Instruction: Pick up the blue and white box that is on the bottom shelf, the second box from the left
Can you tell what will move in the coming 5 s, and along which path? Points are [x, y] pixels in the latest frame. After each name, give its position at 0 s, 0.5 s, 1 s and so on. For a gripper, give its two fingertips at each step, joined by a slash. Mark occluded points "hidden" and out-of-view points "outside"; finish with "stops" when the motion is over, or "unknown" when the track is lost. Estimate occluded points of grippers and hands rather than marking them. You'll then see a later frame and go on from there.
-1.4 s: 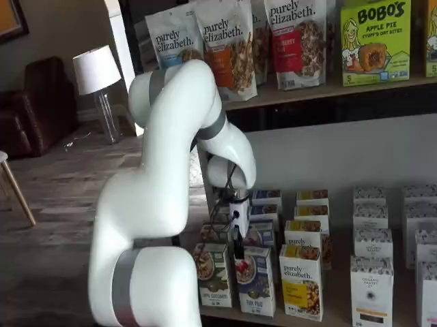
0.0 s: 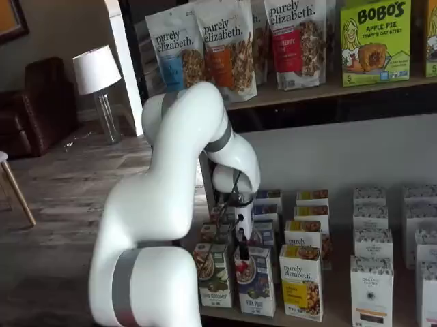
blue and white Flax Plus box: [255, 281] [255, 281] [255, 281] [255, 281] [255, 281] [255, 281] [254, 283] [249, 288] [245, 292] [237, 298] [231, 295]
gripper: [244, 255]/[249, 236] [248, 259]/[252, 241] [250, 265]/[254, 247] [250, 267]/[254, 251] [252, 267]/[256, 253] [252, 266]/[255, 255] [252, 267]/[255, 257] [246, 270]/[249, 259] [239, 275]/[242, 263] [231, 279]/[234, 267] [225, 278]/[228, 266]

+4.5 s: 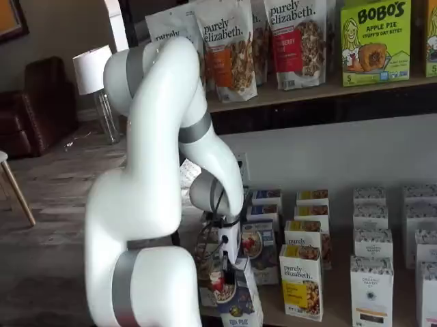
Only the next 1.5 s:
blue and white Flax Plus box: [237, 298] [231, 295] [222, 283] [213, 271]
gripper: [231, 279]/[234, 267] [225, 278]/[228, 266] [215, 267]/[219, 256] [206, 250]/[211, 239]

